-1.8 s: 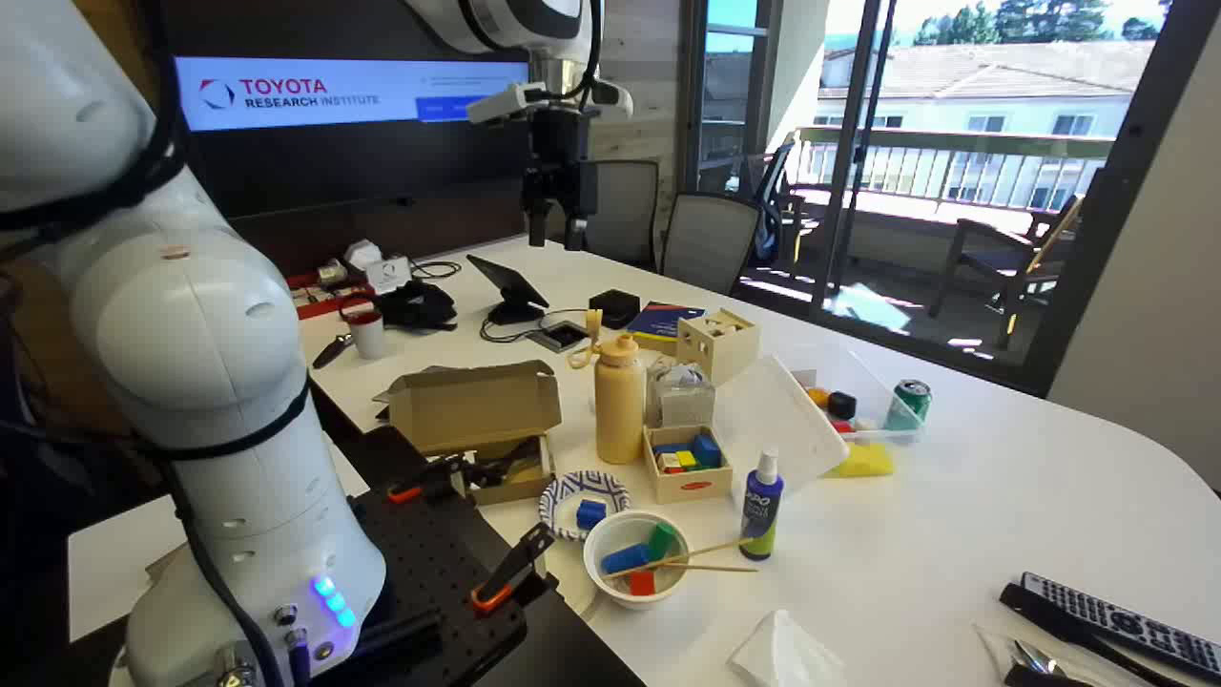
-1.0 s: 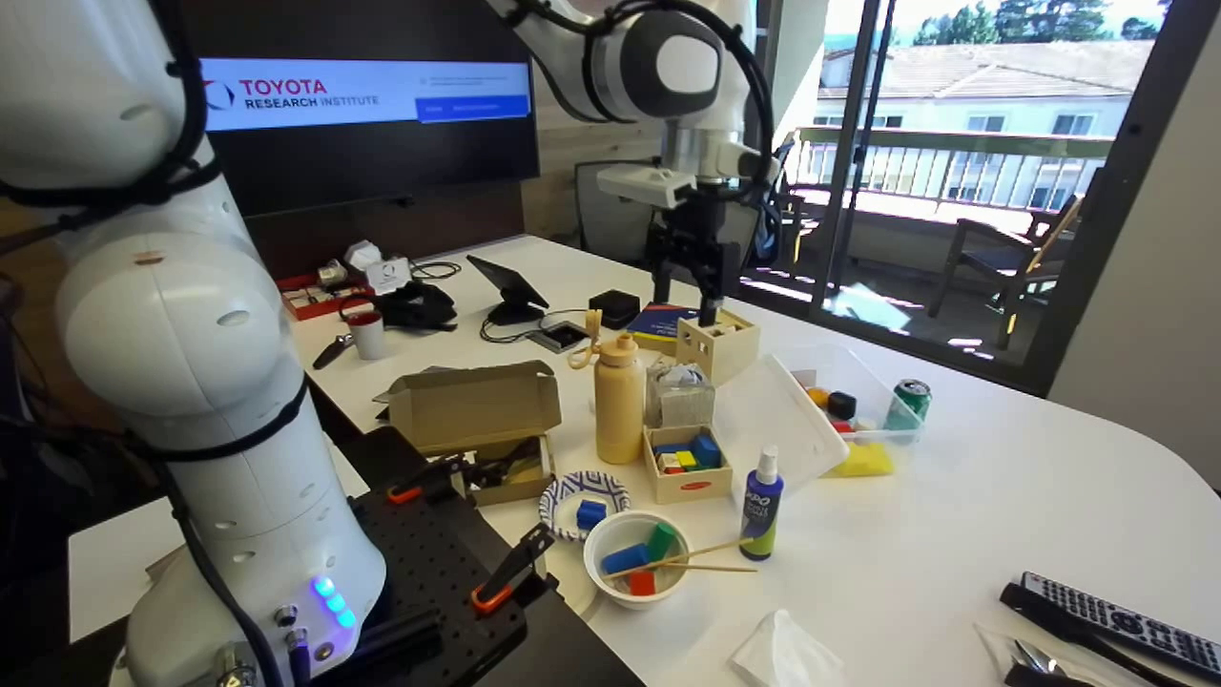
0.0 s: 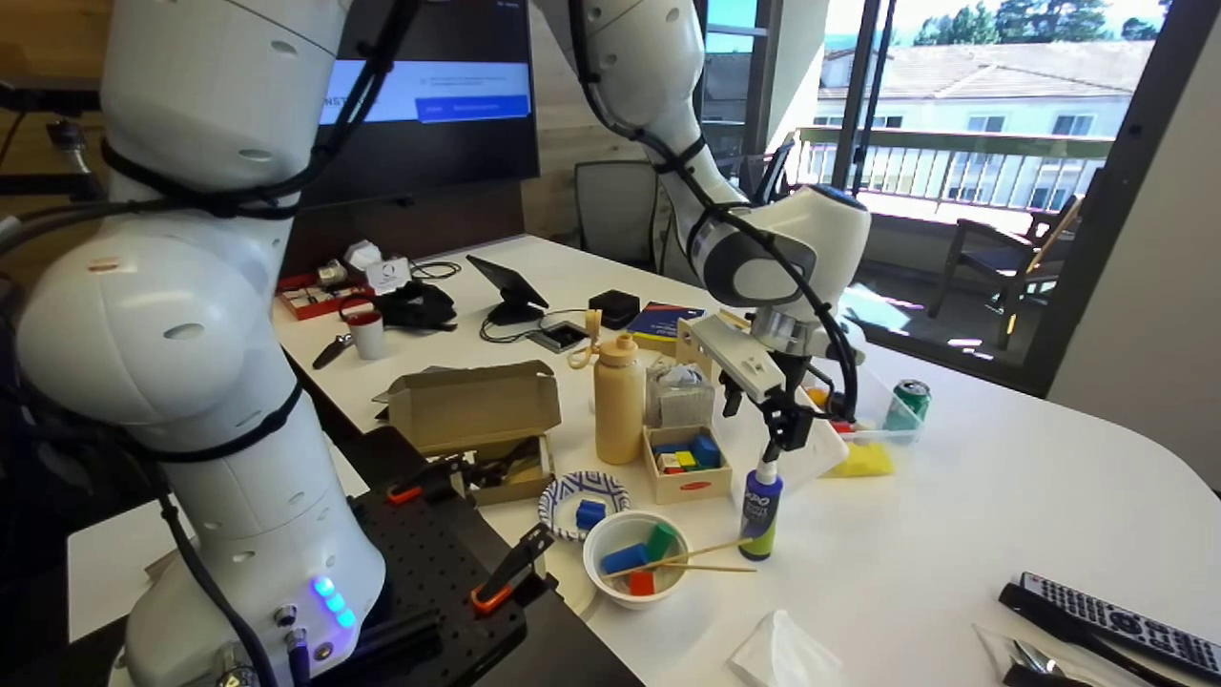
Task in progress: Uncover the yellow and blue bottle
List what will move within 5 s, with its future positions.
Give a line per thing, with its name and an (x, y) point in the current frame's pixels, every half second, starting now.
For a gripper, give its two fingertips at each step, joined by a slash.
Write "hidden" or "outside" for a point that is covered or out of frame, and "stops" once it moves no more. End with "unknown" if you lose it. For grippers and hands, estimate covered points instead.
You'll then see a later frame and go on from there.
gripper: (770, 458)/(731, 417) (784, 473)/(746, 433) (778, 481)/(754, 454) (775, 477)/(764, 464) (768, 471)/(757, 459) (762, 460)/(751, 448) (771, 471)/(747, 445) (772, 474)/(739, 437) (766, 481)/(736, 443) (760, 482)/(743, 460) (757, 480)/(749, 469)

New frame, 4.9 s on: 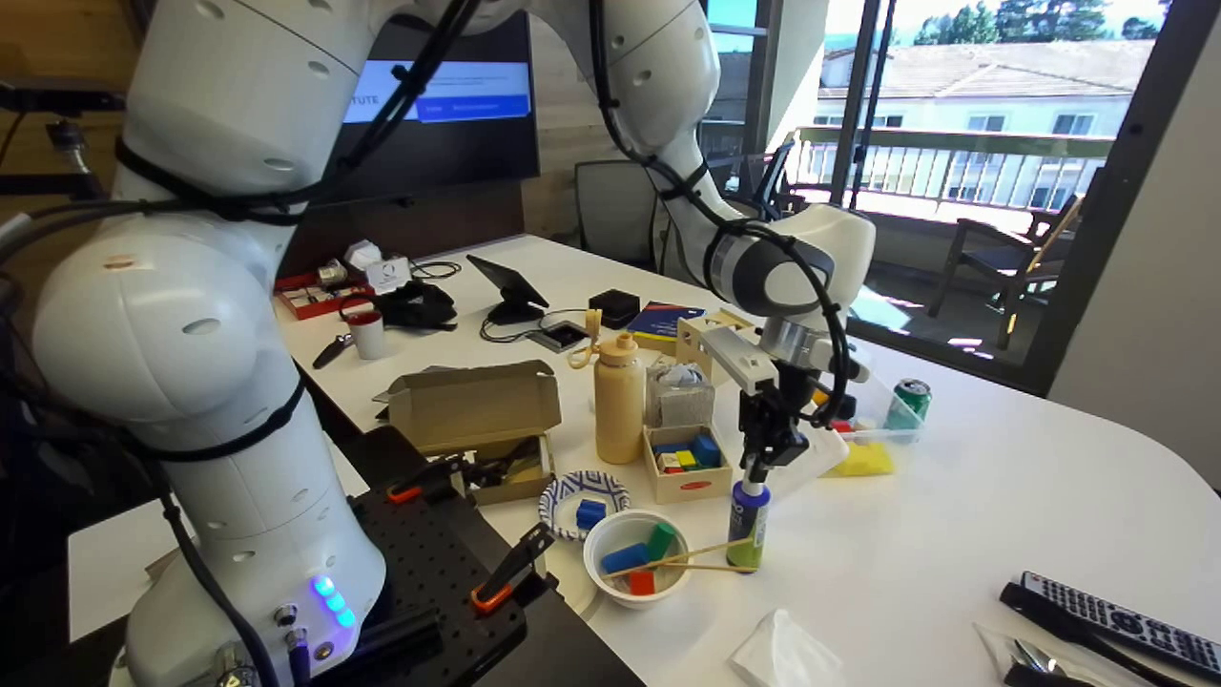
blue and yellow spray bottle: (748, 521) (744, 514) (742, 493) (740, 472) (731, 458) (732, 472) (733, 487) (738, 497) (742, 506) stops
clear bottle cap: (754, 469) (750, 462) (749, 442) (747, 421) (740, 405) (740, 421) (740, 437) (745, 439) (753, 441) (777, 442) (802, 477)
gripper: (757, 480)/(749, 469) (753, 472)/(745, 461) (752, 451)/(744, 441) (751, 427)/(742, 417) (742, 412)/(734, 402) (736, 423)/(730, 413) (744, 446)/(737, 435) (753, 452)/(746, 441) (750, 448)/(743, 437) (766, 445)/(759, 434) (808, 484)/(802, 471)

